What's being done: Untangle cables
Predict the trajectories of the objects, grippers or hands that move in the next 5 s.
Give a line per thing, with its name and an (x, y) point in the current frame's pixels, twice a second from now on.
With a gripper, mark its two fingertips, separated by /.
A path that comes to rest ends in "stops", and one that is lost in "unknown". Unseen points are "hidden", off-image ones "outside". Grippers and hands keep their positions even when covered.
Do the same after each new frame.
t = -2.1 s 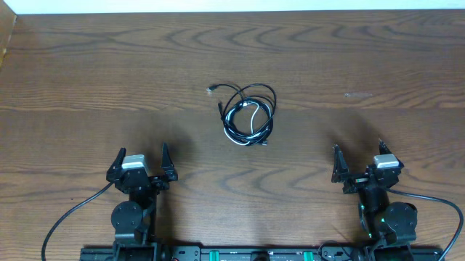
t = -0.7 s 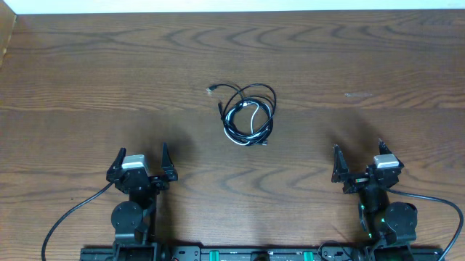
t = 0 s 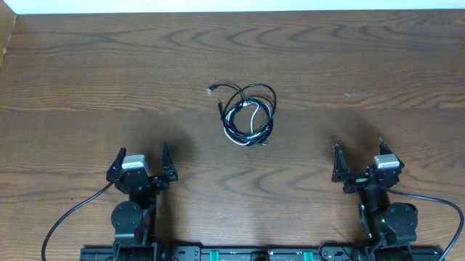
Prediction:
robot's left gripper: (126, 150)/(164, 146) (127, 150)/(165, 146) (138, 146)/(176, 147) (141, 117)/(181, 123) (166, 82)/(204, 91) (191, 86)/(221, 91) (211, 111)/(231, 108) (216, 121)/(230, 116) (222, 118)/(236, 114) (222, 124)/(233, 121) (221, 123)/(222, 122)
robot's right gripper: (338, 148)/(378, 143) (337, 148)/(377, 142) (330, 149)/(370, 138) (328, 134)/(370, 117) (319, 112)/(356, 95) (306, 103)/(331, 93) (324, 105)/(352, 103) (327, 107)/(356, 106) stops

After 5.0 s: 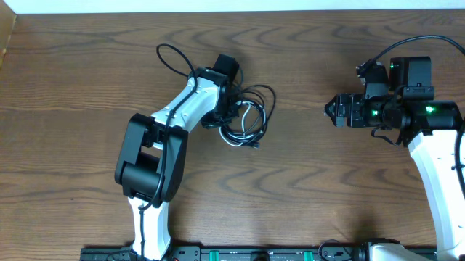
white cable: (242, 123) (245, 93) (249, 91) (248, 92) (243, 93) (238, 94) (236, 95) (233, 100) (233, 116) (237, 136) (238, 141)
long black cable: (244, 120) (247, 91) (253, 90) (251, 90) (247, 92) (244, 94) (243, 94) (238, 97) (235, 112) (238, 133) (238, 137)
shorter black cable: (246, 111) (249, 82) (256, 81) (255, 82) (252, 84) (250, 86) (250, 87) (244, 89) (238, 103) (235, 125) (235, 129)
robot's left gripper: (221, 123)/(222, 122) (227, 83)/(229, 82) (229, 86)/(231, 86) (229, 86)/(231, 86) (229, 87)/(230, 87) (226, 85)/(227, 85) (224, 84)/(226, 84) (216, 99)/(217, 98) (217, 103)/(218, 99) (219, 97)/(225, 94) (193, 108)/(219, 105)
robot's right gripper: (327, 107)/(358, 107) (314, 93)/(338, 89) (296, 89)/(313, 81) (270, 88)/(284, 85) (284, 91)/(284, 91) (323, 96)/(323, 96) (293, 86)/(301, 86) (295, 92)/(317, 98) (280, 88)/(300, 89) (274, 92)/(292, 90) (286, 94)/(311, 95)

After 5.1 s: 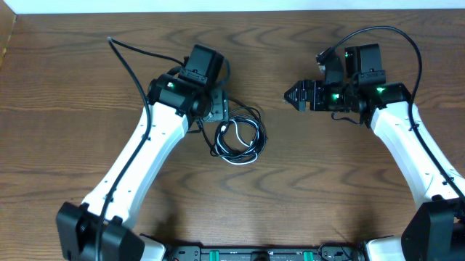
white cable: (238, 141) (238, 141) (238, 141) (237, 140) (231, 129) (221, 111) (215, 115) (213, 103) (218, 103) (245, 101) (214, 113)
long black cable: (238, 137) (238, 137) (238, 137) (237, 136) (228, 127) (213, 110) (214, 113) (212, 110) (217, 108) (239, 99) (226, 121)
shorter black cable: (235, 129) (235, 129) (235, 129) (234, 129) (227, 120) (214, 106) (212, 112) (208, 107) (212, 106) (227, 103) (211, 117)
robot's left gripper: (192, 109)/(221, 108) (200, 126)/(217, 126) (212, 133)/(222, 133) (215, 135)/(223, 135) (217, 133)/(218, 133) (213, 96)/(214, 96) (201, 76)/(201, 76) (201, 52)/(202, 51) (208, 53)/(208, 52) (205, 93)/(205, 92) (163, 110)/(164, 110)
robot's right gripper: (286, 95)/(312, 96) (288, 97)/(315, 98) (289, 99)/(315, 100) (290, 100)/(317, 101) (286, 95)/(312, 95) (257, 89)/(274, 82) (250, 88)/(263, 83) (243, 90)/(258, 86) (242, 91)/(250, 87) (297, 67)/(297, 67) (382, 76)/(382, 76)

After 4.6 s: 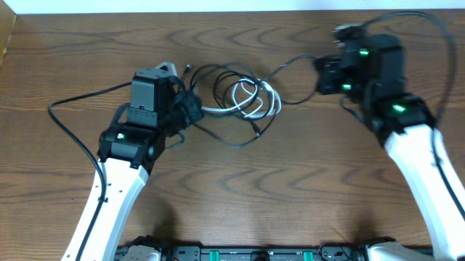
white cable: (252, 100) (205, 116) (193, 121) (221, 113) (219, 115) (217, 116) (211, 118) (204, 122) (201, 124) (227, 119) (234, 124)
long black cable: (245, 97) (221, 127) (220, 142) (241, 137) (240, 138) (240, 138) (237, 136) (233, 131) (230, 127) (254, 133) (259, 136)
shorter black cable: (230, 102) (207, 121) (200, 130) (212, 128) (211, 128) (211, 128) (208, 131) (204, 136) (201, 140) (211, 139) (214, 140)
robot's left gripper: (197, 101)/(198, 100) (161, 111)/(162, 110) (182, 103)/(183, 103) (207, 98)/(208, 97) (208, 98)/(209, 98) (208, 98)/(209, 98) (207, 99)/(208, 98) (191, 108)/(192, 108) (185, 109)/(186, 108) (215, 104)/(216, 104) (222, 106)/(223, 105)
robot's right gripper: (318, 62)/(318, 62) (395, 82)/(395, 82) (350, 75)/(359, 76) (275, 91)/(288, 84) (238, 113)/(249, 105) (231, 122)/(239, 117) (230, 123)/(230, 123) (289, 87)/(289, 87) (342, 78)/(343, 78) (277, 88)/(285, 83) (242, 101)/(246, 95)

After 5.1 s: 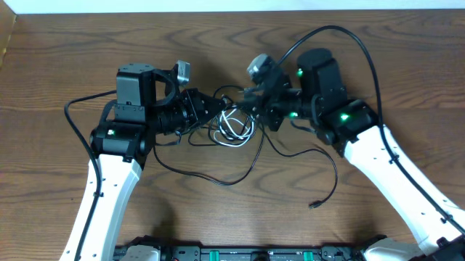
white cable: (235, 125) (235, 122) (236, 119) (247, 124) (244, 110) (294, 114) (296, 117) (285, 123) (240, 141) (243, 144) (243, 148)
long black cable: (259, 136) (257, 137) (255, 137) (243, 132) (236, 125) (250, 124) (245, 117) (240, 115) (234, 133) (233, 145) (237, 154)
shorter black cable: (214, 140) (212, 141) (210, 141) (210, 137) (223, 103) (257, 116) (250, 106) (248, 99) (261, 107) (263, 116) (266, 123)
robot's left gripper: (224, 104)/(225, 103) (233, 108)/(234, 108) (237, 111)/(237, 110) (208, 101)/(209, 100) (174, 108)/(175, 107) (174, 112)/(176, 112) (171, 93)/(172, 93) (157, 84)/(158, 84) (168, 80)/(169, 80) (173, 106)/(174, 105) (170, 122)/(172, 121)
robot's right gripper: (235, 107)/(241, 96) (230, 114)/(237, 100) (234, 106)/(234, 105) (263, 99)/(263, 99) (290, 94)/(290, 94) (367, 96)/(367, 96) (375, 107)/(375, 107) (362, 103)/(375, 109) (328, 90)/(347, 93) (275, 104)/(293, 104) (256, 116)/(274, 118)

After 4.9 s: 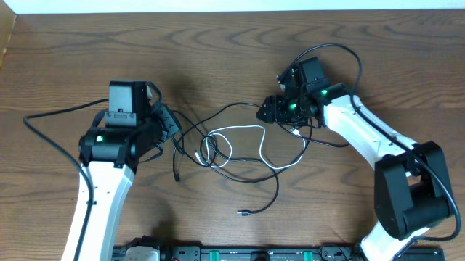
white cable: (243, 148) (243, 148) (243, 148) (243, 148) (243, 147) (246, 141) (280, 102) (340, 82) (320, 97) (314, 108) (321, 119)
robot's left gripper: (170, 121)/(171, 121) (171, 123)/(172, 122) (171, 123)/(172, 122) (171, 123)/(172, 122) (171, 123)/(172, 122) (171, 123)/(172, 122) (162, 122)/(163, 121) (153, 122)/(154, 121) stops
robot's right gripper: (258, 115)/(276, 118) (249, 124)/(263, 126) (252, 116)/(252, 116) (263, 101)/(275, 101) (246, 125)/(258, 127) (252, 118)/(252, 118) (330, 59)/(330, 59) (419, 33)/(419, 33) (373, 54)/(373, 54) (376, 52)/(376, 52) (379, 96)/(379, 96)

